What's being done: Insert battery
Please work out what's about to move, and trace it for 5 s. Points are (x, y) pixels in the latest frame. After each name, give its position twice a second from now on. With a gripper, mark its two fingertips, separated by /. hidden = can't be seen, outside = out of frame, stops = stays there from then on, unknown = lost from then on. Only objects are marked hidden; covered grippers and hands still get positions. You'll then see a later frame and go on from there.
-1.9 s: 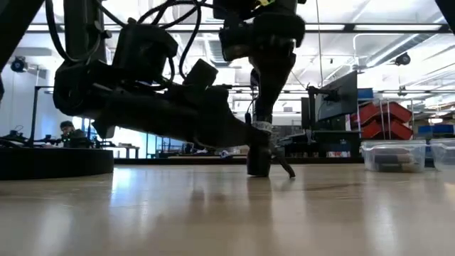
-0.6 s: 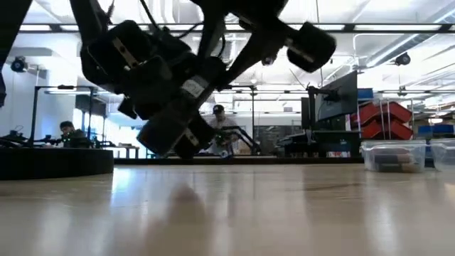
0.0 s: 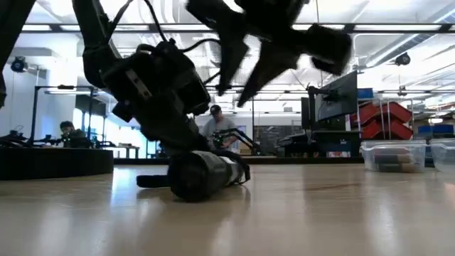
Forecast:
black flashlight body: (203, 174) (188, 174) (182, 173) (189, 172) (187, 172) (192, 158) (185, 100) (181, 90) (185, 111) (195, 117) (192, 109)
black flashlight tail cap with strap: (233, 168) (227, 169) (226, 168) (240, 170) (240, 170) (240, 155) (230, 84) (224, 69) (225, 90) (232, 93) (227, 84)
left gripper: (209, 167)/(189, 169) (201, 163)/(178, 167) (181, 135)/(134, 140) (230, 148)/(155, 166) (235, 170)/(166, 172) (224, 162)/(184, 160) (212, 101)/(189, 97) (207, 91)/(189, 84) (209, 111)/(194, 102) (217, 114)/(203, 106) (214, 102)/(201, 96)
right gripper: (220, 95)/(239, 107) (280, 141)/(300, 144) (231, 136)/(265, 145) (232, 153)/(251, 173) (241, 126)/(262, 134) (258, 41)/(265, 48) (255, 29)/(259, 35) (230, 27)/(236, 42) (221, 37)/(227, 58) (251, 73)/(257, 87) (249, 69)/(257, 87)

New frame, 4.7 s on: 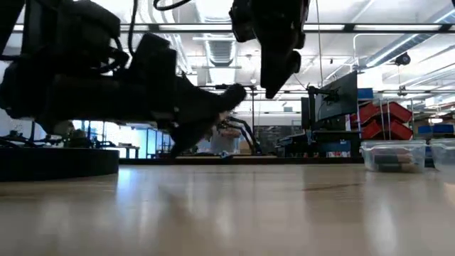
black flashlight body: (199, 119) (187, 102) (175, 85) (173, 81) (174, 80) (179, 85) (186, 91) (192, 97) (233, 115) (262, 121) (291, 122)
black flashlight tail cap with strap: (235, 95) (221, 76) (208, 58) (206, 54) (207, 53) (211, 57) (216, 63) (220, 68) (251, 81) (272, 85) (296, 85)
left gripper: (220, 115)/(207, 107) (210, 94)/(198, 89) (200, 73)/(189, 71) (199, 68)/(187, 66) (199, 67)/(188, 66) (203, 73)/(191, 71) (209, 80)/(196, 78) (214, 87)/(200, 85) (235, 99)/(225, 103) (262, 114)/(255, 119) (288, 121)/(283, 123)
right gripper: (264, 87)/(269, 99) (239, 56)/(249, 79) (213, 25)/(229, 59) (201, 30)/(219, 62) (193, 44)/(211, 70) (197, 53)/(212, 75) (204, 60)/(215, 78) (210, 67)/(218, 82) (245, 86)/(251, 92) (268, 92)/(272, 96) (293, 92)/(299, 95)

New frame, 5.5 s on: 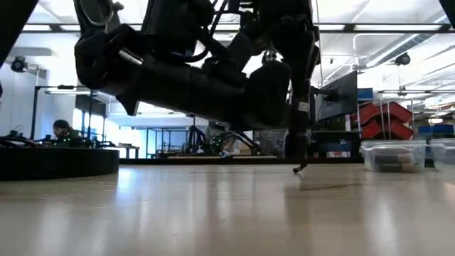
black flashlight body: (298, 129) (296, 135) (293, 141) (287, 144) (279, 144) (271, 144) (270, 144) (272, 144) stops
black flashlight tail cap with strap: (301, 91) (299, 97) (297, 103) (290, 105) (280, 105) (270, 105) (268, 104) (271, 103) stops
left gripper: (294, 116)/(290, 120) (298, 120)/(293, 123) (303, 124)/(296, 125) (299, 127)/(292, 128) (290, 129)/(284, 129) (281, 131)/(276, 131) (280, 132)/(275, 132) (283, 132)/(279, 132) stops
right gripper: (298, 97)/(303, 100) (296, 103)/(301, 105) (294, 109)/(299, 111) (286, 108)/(291, 111) (275, 103)/(280, 106) (264, 98)/(268, 101) (262, 97)/(265, 100) (265, 98)/(269, 102) (264, 94)/(268, 96) (268, 97)/(271, 99) (270, 106)/(274, 108)

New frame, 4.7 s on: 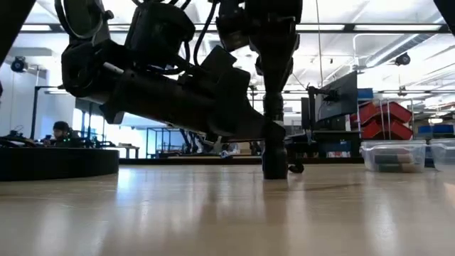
black flashlight body: (274, 144) (275, 144) (267, 143) (251, 142) (251, 142) (249, 143) stops
black flashlight tail cap with strap: (273, 102) (273, 102) (267, 98) (252, 92) (251, 95) (248, 99) stops
left gripper: (285, 132)/(281, 132) (285, 131)/(281, 132) (277, 129)/(271, 133) (260, 125)/(251, 133) (260, 128)/(252, 134) (252, 132)/(251, 136) (248, 133)/(250, 137) (257, 132)/(250, 136) stops
right gripper: (270, 100)/(274, 103) (269, 107)/(275, 110) (259, 103)/(273, 106) (241, 96)/(263, 98) (238, 93)/(246, 90) (232, 69)/(248, 87) (232, 76)/(254, 91) (236, 74)/(255, 90) stops

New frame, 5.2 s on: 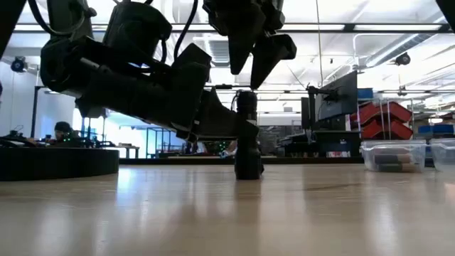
black flashlight tail cap with strap: (247, 100) (247, 100) (247, 100) (247, 100) (248, 100) (247, 100) (247, 100) (247, 100) (247, 99) (243, 94) (248, 89)
right gripper: (235, 75)/(254, 90) (237, 74)/(252, 90) (236, 73)/(254, 90) (236, 74)/(253, 90) (237, 80)/(253, 92) (237, 92)/(255, 100) (242, 106)/(252, 109) (245, 110)/(249, 110) (241, 107)/(251, 109) (235, 100)/(250, 101) (241, 94)/(255, 94)

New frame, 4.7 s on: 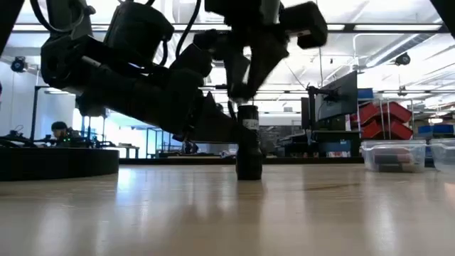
black flashlight body: (249, 143) (248, 143) (247, 143) (246, 143) (245, 143) (251, 143) (257, 143) (262, 144) (262, 144) (260, 144) (250, 142)
black flashlight tail cap with strap: (241, 92) (254, 86) (259, 107) (264, 134) (269, 160) stops
left gripper: (256, 135)/(250, 138) (255, 136)/(250, 139) (254, 139)/(248, 141) (253, 143)/(247, 144) (253, 147)/(246, 148) (249, 149)/(242, 149) (244, 150)/(237, 150) (241, 152)/(234, 152) (255, 160)/(247, 156) (268, 167)/(259, 160) (260, 170)/(251, 164)
right gripper: (232, 97)/(250, 97) (248, 91)/(259, 92) (255, 104)/(261, 106) (261, 121)/(263, 124) (267, 137)/(264, 142) (269, 147)/(269, 151) (272, 155)/(274, 158) (274, 163)/(280, 165) (284, 165)/(293, 167) (293, 165)/(304, 168) (293, 149)/(302, 152)

